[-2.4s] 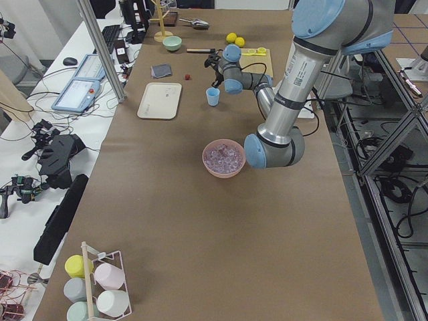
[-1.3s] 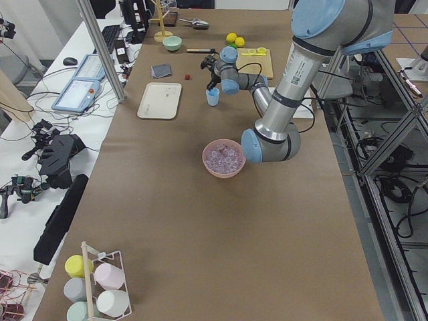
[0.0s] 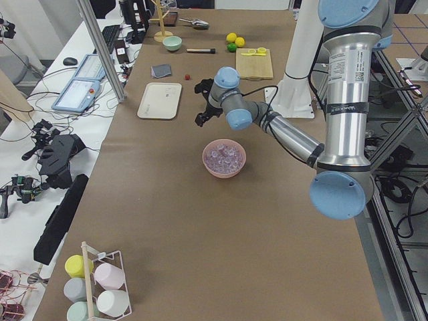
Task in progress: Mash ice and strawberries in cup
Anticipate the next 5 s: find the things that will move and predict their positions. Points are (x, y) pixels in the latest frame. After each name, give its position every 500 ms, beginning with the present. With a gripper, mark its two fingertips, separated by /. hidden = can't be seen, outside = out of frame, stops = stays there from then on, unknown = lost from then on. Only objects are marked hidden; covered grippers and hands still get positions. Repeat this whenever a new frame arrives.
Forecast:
robot's left gripper: (200, 126)/(216, 118) (208, 153)/(224, 144) (215, 163)/(231, 154) (217, 166)/(233, 159) (218, 168)/(233, 161) (220, 171)/(234, 165) (221, 173)/(235, 166) (222, 173)/(236, 167) stops

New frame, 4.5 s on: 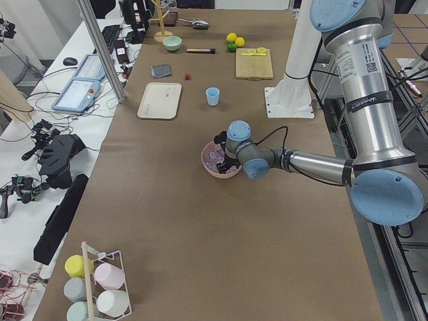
robot's left gripper: (223, 174)/(236, 168) (225, 174)/(235, 169) (225, 173)/(234, 169) (226, 170)/(231, 167) (224, 161)/(229, 159) (208, 133)/(213, 130) (194, 104)/(198, 100) (207, 91)/(210, 88) (212, 84)/(215, 81) (208, 88)/(211, 85) (208, 89)/(211, 86)

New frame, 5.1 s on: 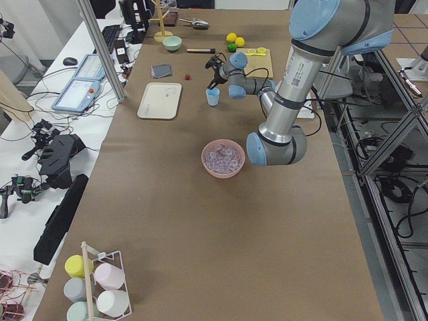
robot's left gripper: (208, 88)/(211, 85) (205, 89)/(213, 80) (188, 99)/(196, 89) (161, 114)/(168, 102) (154, 120)/(161, 108) (152, 120)/(159, 108) (150, 121)/(157, 109) (150, 120)/(157, 108) (150, 119)/(157, 107) (149, 119)/(156, 107) (148, 126)/(155, 114)
robot's right gripper: outside outside (195, 4)/outside (188, 28)/(187, 22) (187, 51)/(186, 44) (186, 65)/(184, 58) (184, 76)/(182, 69) (186, 78)/(184, 71) (187, 79)/(186, 76) (182, 74)/(181, 71) (186, 68)/(185, 66)

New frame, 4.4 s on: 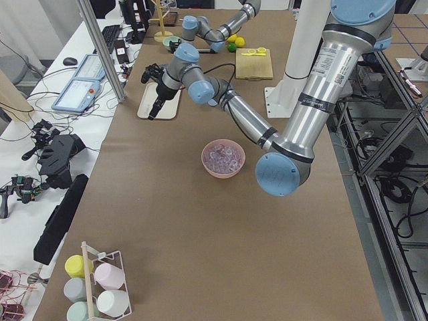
red strawberry: hidden hidden hidden (207, 85) (208, 85) (210, 85) (211, 88) (212, 92) stops
robot's left gripper: (150, 119)/(157, 107) (148, 124)/(155, 112) (151, 137)/(157, 124) (152, 142)/(158, 129) (152, 144)/(158, 131) (151, 144)/(157, 131) (148, 151)/(155, 138) (151, 172)/(157, 156) (153, 185)/(159, 166) (153, 188)/(160, 170) (151, 185)/(158, 167)
robot's right gripper: (184, 76)/(183, 73) (183, 67)/(182, 65) (197, 79)/(196, 77) (204, 86)/(203, 84) (208, 89)/(206, 87) (209, 88)/(206, 82) (201, 71)/(199, 64) (192, 53)/(191, 47) (190, 44)/(192, 37) (188, 47)/(190, 41) (189, 50)/(191, 43)

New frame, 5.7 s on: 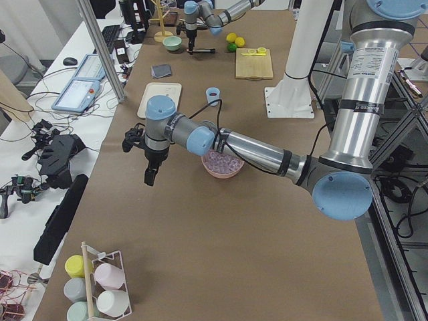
steel muddler with black tip: (201, 51) (201, 51) (201, 51) (201, 51) (201, 51) (201, 51) (201, 51) (200, 51) (198, 46) (191, 33) (189, 28)
robot's right gripper: (191, 55)/(192, 48) (192, 55)/(193, 49) (190, 52)/(190, 50) (186, 48)/(186, 48) (188, 52)/(188, 50) (189, 53)/(189, 49) (191, 54)/(191, 49) (192, 55)/(192, 52) (189, 52)/(189, 50) (180, 37)/(180, 36) (177, 23)/(177, 22)

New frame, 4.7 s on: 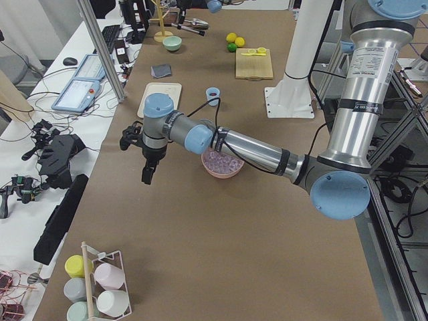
steel muddler with black tip: (189, 29) (190, 28) (201, 46) (204, 55) (205, 60) (206, 66) (205, 69) (203, 71) (201, 73) (204, 75) (205, 78)
robot's left gripper: (148, 183)/(156, 165) (150, 191)/(157, 172) (152, 203)/(157, 183) (155, 215)/(161, 194) (165, 227)/(171, 204) (170, 232)/(175, 208) stops
robot's right gripper: (178, 31)/(178, 29) (179, 25)/(177, 24) (190, 41)/(188, 40) (201, 47)/(198, 46) (200, 48)/(197, 47) (200, 59)/(197, 58) (197, 58)/(194, 57) (194, 62)/(192, 61) (195, 66)/(192, 65) (198, 69)/(195, 67) (199, 71)/(196, 70)

